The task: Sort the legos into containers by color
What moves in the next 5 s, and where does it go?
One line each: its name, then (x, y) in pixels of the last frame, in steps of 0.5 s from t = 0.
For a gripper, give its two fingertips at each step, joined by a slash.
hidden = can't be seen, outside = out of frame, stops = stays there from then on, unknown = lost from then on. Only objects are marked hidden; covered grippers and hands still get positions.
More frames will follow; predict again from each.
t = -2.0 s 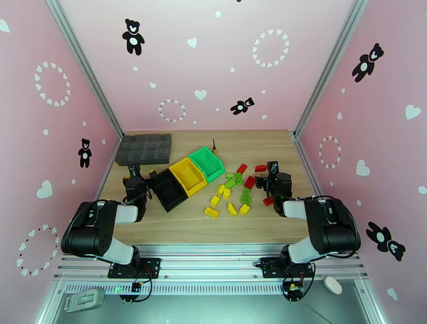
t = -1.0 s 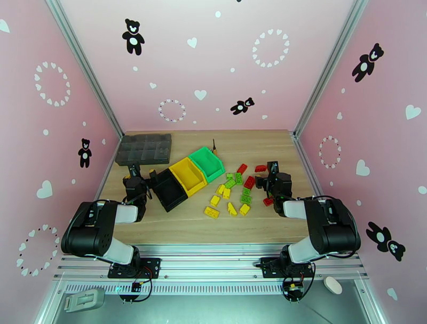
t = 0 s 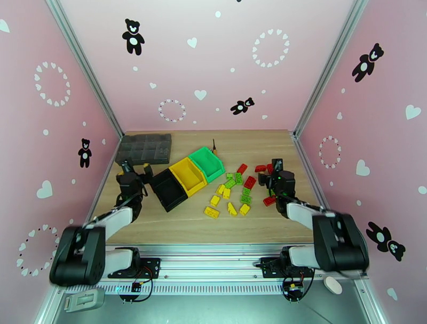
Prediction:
yellow sloped lego brick: (232, 209) (232, 209) (232, 209) (232, 209) (232, 209) (232, 208) (232, 207) (221, 178) (212, 166) (206, 167) (204, 165)
left gripper: (120, 174)/(146, 165) (112, 181)/(142, 178) (109, 186)/(143, 188) (128, 185)/(160, 193) (148, 185)/(177, 197) (157, 184)/(185, 199) (159, 184)/(187, 198) (167, 167)/(192, 180) (174, 153)/(196, 165) (173, 151)/(196, 164) (166, 161)/(189, 173)
right gripper: (260, 175)/(274, 169) (261, 181)/(276, 172) (258, 188)/(276, 177) (245, 197)/(260, 188) (232, 206)/(244, 199) (227, 209)/(237, 204) (228, 207)/(236, 204) (217, 178)/(225, 174) (209, 166)/(216, 163) (205, 165)/(214, 160) (212, 166)/(222, 161)

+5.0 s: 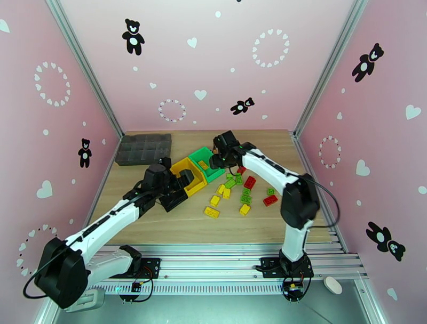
small yellow lego brick: (245, 209) (245, 209) (245, 209) hidden hidden hidden hidden (211, 165) (211, 170) stops
left gripper: (166, 161)/(189, 173) (183, 176)/(202, 197) (196, 176)/(214, 199) (194, 177)/(213, 200) (192, 178)/(212, 201) (187, 176)/(207, 196) (180, 161)/(201, 178) (174, 155)/(196, 169) (171, 155)/(194, 169) (174, 160)/(195, 175) (183, 167)/(204, 185)
right gripper: (212, 166)/(222, 161) (230, 193)/(240, 188) (236, 208)/(248, 204) (235, 213)/(247, 209) (231, 209)/(242, 206) (231, 205)/(240, 203) (218, 180)/(227, 177) (208, 166)/(217, 163) (206, 165)/(216, 161) (210, 163)/(221, 159) (220, 179)/(231, 173)

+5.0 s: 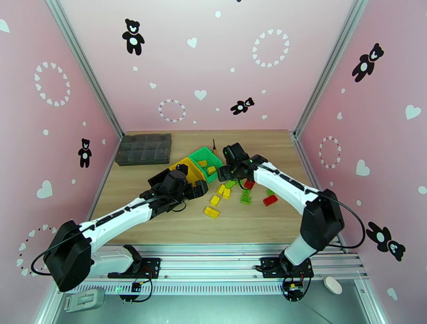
long yellow lego brick: (211, 213) (211, 213) (211, 213) (211, 213) hidden hidden hidden hidden (204, 169) stops
left gripper: (183, 167)/(204, 185) (179, 175)/(200, 193) (172, 177)/(195, 195) (165, 179)/(191, 195) (162, 180)/(187, 195) (165, 179)/(189, 195) (181, 164)/(202, 180) (178, 153)/(200, 166) (174, 156)/(196, 168) (176, 160)/(198, 175) (173, 169)/(195, 184)
right gripper: (220, 179)/(231, 173) (221, 199)/(231, 192) (214, 211)/(223, 203) (208, 217)/(215, 207) (206, 217)/(212, 208) (208, 211)/(214, 203) (215, 190)/(221, 182) (209, 169)/(216, 162) (204, 164)/(213, 157) (211, 169)/(221, 161) (212, 197)/(222, 189)

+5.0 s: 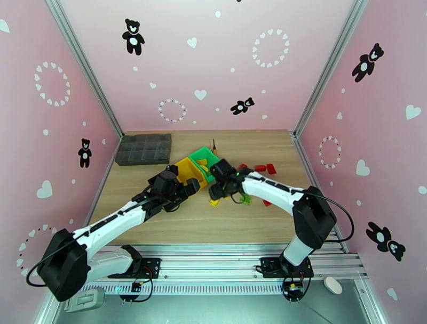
small yellow lego brick: (215, 201) hidden hidden hidden hidden hidden (209, 171) stops
left gripper: (173, 169)/(195, 184) (166, 175)/(190, 188) (165, 176)/(190, 189) (173, 171)/(195, 185) (178, 158)/(200, 171) (173, 150)/(196, 161) (168, 152)/(191, 163) (175, 156)/(196, 169) (187, 159)/(207, 175) (198, 163)/(217, 181) (201, 163)/(220, 183)
right gripper: (212, 197)/(222, 189) (209, 208)/(219, 199) (208, 203)/(216, 198) (210, 201)/(217, 196) (211, 186)/(218, 181) (206, 169)/(214, 165) (202, 165)/(212, 160) (210, 169)/(221, 164) (225, 176)/(237, 172) (240, 183)/(252, 180) (244, 184)/(256, 182)

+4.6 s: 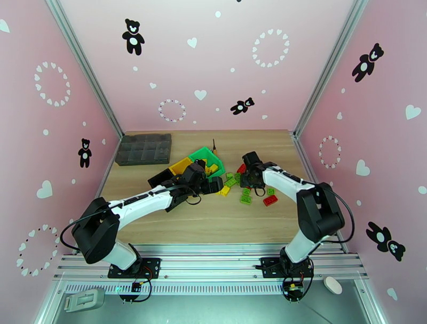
red lego brick: (250, 182) (250, 183) (251, 183) (252, 183) (253, 183) (254, 183) (250, 179) (229, 179) (205, 179) (185, 179) hidden
left gripper: (201, 163)/(220, 183) (201, 163)/(220, 183) (201, 163)/(220, 183) (201, 164)/(220, 183) (200, 164)/(220, 183) (200, 164)/(220, 183) (187, 156)/(209, 173) (172, 157)/(196, 172) (156, 161)/(182, 173) (150, 164)/(176, 175) (179, 160)/(201, 177)
right gripper: (243, 185)/(256, 182) (244, 184)/(256, 182) (245, 183)/(257, 181) (246, 182)/(257, 181) (247, 181)/(258, 181) (249, 181)/(258, 181) (245, 177)/(254, 177) (226, 175)/(236, 174) (203, 172)/(214, 170) (190, 170)/(201, 167) (216, 168)/(227, 167)

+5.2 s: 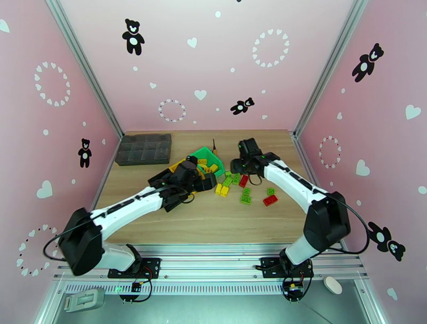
red lego brick: (243, 181) (243, 181) (244, 181) (246, 182) (247, 182) (227, 179) (207, 175) (192, 182) hidden hidden hidden
left gripper: (193, 159)/(213, 179) (204, 162)/(222, 183) (204, 162)/(222, 183) (204, 162)/(222, 183) (204, 162)/(222, 183) (183, 161)/(204, 178) (162, 160)/(185, 174) (150, 165)/(176, 177) (163, 164)/(186, 179) (184, 161)/(204, 179) (202, 159)/(220, 180)
right gripper: (233, 171)/(244, 169) (241, 179)/(253, 179) (241, 180)/(252, 180) (242, 180)/(252, 180) (242, 180)/(252, 181) (222, 177)/(232, 177) (202, 175)/(211, 173) (189, 171)/(199, 169) (200, 170)/(211, 167) (220, 170)/(231, 169) (236, 171)/(248, 171)

